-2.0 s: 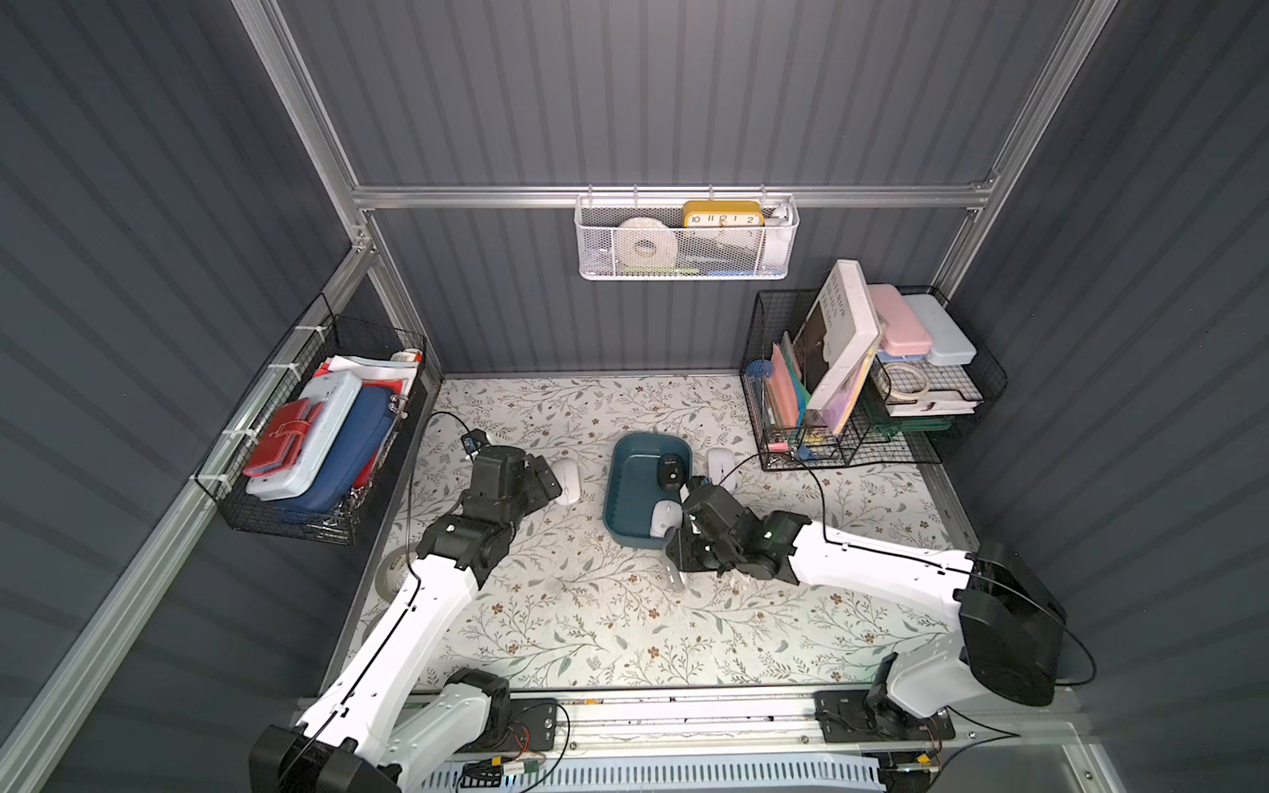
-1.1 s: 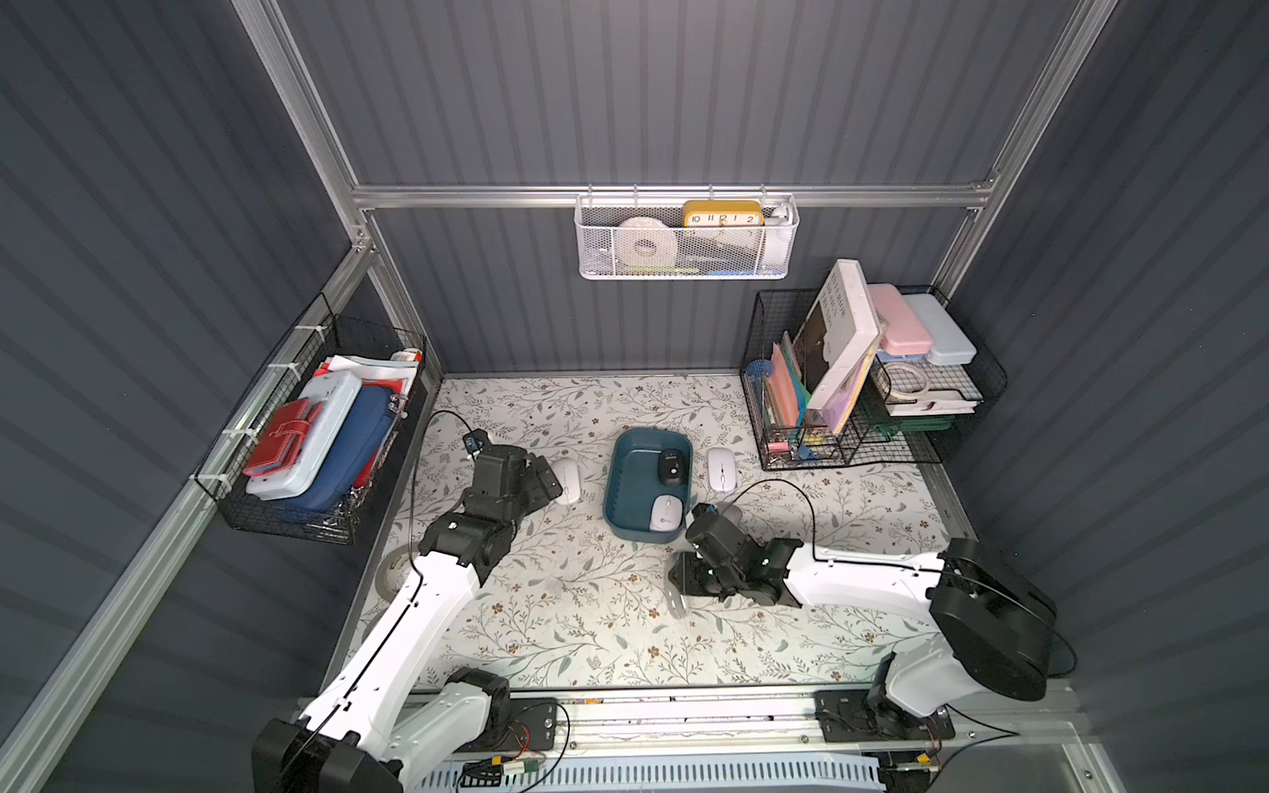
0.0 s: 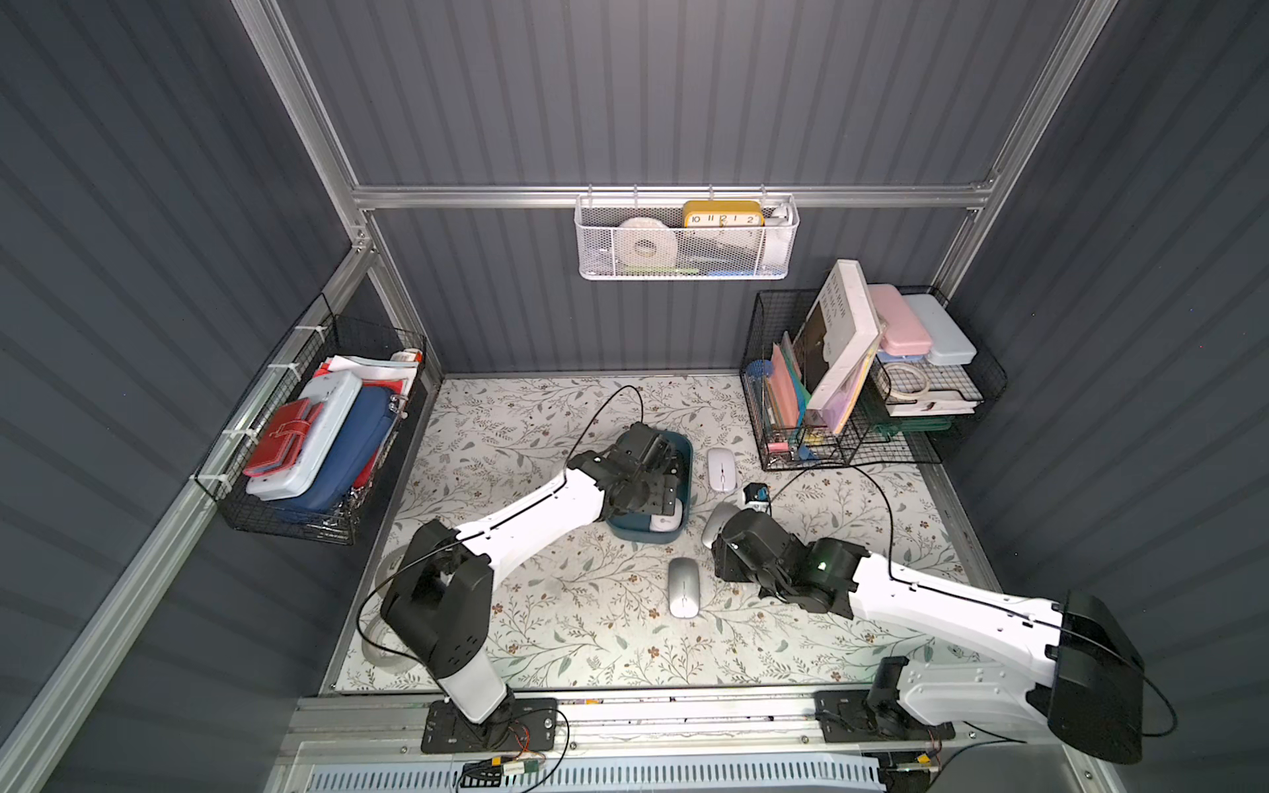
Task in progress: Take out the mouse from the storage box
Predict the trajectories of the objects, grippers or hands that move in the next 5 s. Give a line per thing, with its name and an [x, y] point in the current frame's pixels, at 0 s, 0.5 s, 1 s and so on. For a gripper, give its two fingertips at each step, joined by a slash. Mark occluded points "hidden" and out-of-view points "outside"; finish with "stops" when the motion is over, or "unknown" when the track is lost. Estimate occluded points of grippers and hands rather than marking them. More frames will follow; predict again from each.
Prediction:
white mouse: [666, 513] [666, 513] [666, 513] [658, 513] [656, 513] [654, 513] [651, 513] [650, 486] [609, 501] [584, 533] [571, 559]
robot's left gripper: [624, 494]/[668, 497] [637, 500]/[674, 505] [640, 506]/[677, 512] [640, 502]/[669, 506] [636, 501]/[675, 507] [636, 510]/[672, 513] [638, 510]/[666, 512] [640, 476]/[669, 478] [597, 484]/[628, 485] [553, 536]/[584, 530] [555, 560]/[584, 553]
robot's right gripper: [713, 547]/[743, 548] [714, 543]/[747, 545] [715, 543]/[749, 545] [714, 546]/[748, 548] [707, 551]/[741, 552] [707, 552]/[741, 554] [708, 551]/[742, 553] [708, 551]/[743, 553] [708, 533]/[745, 535] [691, 509]/[729, 509] [673, 488]/[709, 486]

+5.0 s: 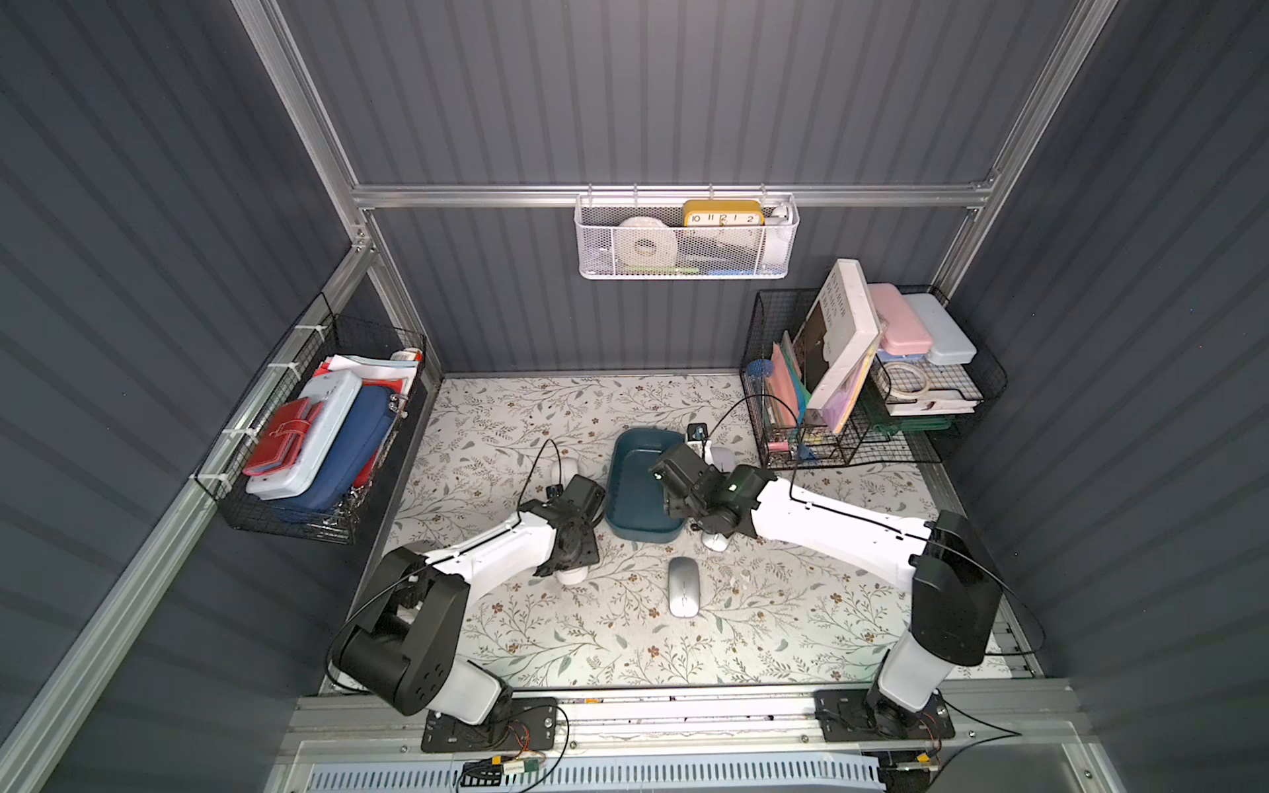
robot's left gripper: [555, 560]/[584, 553] [544, 543]/[586, 529] [515, 521]/[564, 499] stops
robot's right gripper: [673, 488]/[709, 486] [659, 471]/[695, 469] [648, 470]/[680, 464] [653, 479]/[682, 469] [660, 471]/[676, 467] [626, 483]/[640, 483] [623, 482]/[636, 487] [640, 483]/[659, 492] [628, 477]/[660, 477] [629, 484]/[663, 483] [639, 490]/[672, 488]

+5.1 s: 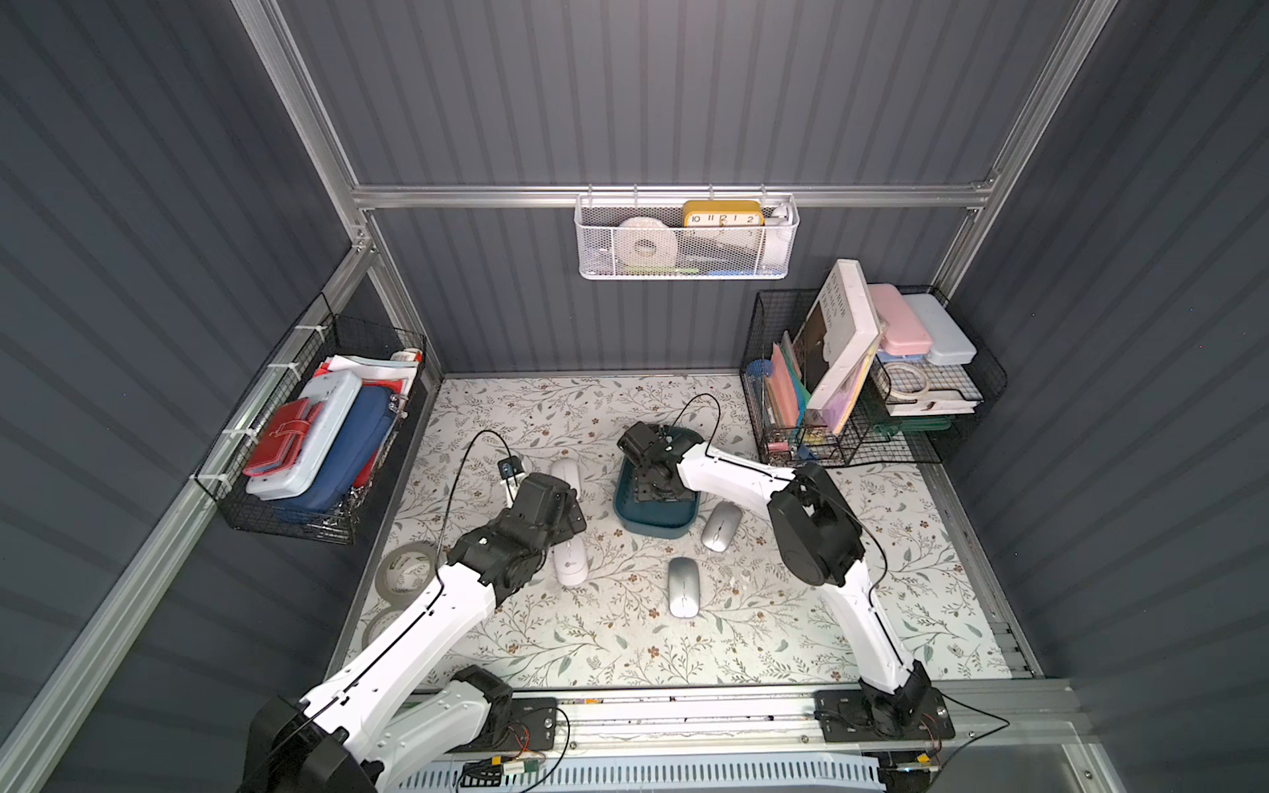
robot's left gripper: [518, 522]/[567, 503] [517, 523]/[567, 503] [518, 522]/[567, 503] [519, 523]/[569, 504] [522, 515]/[572, 497] [521, 505]/[571, 487] [523, 448]/[574, 430] [507, 447]/[556, 441] [489, 476]/[536, 470] stops
robot's right gripper: [644, 492]/[677, 490] [644, 483]/[671, 481] [645, 479]/[675, 475] [686, 536]/[719, 530] [713, 595]/[746, 591] [707, 587]/[746, 583] [748, 498]/[799, 500] [804, 461]/[859, 474] [839, 464]/[893, 478] [839, 465]/[890, 478] [831, 464]/[880, 474]

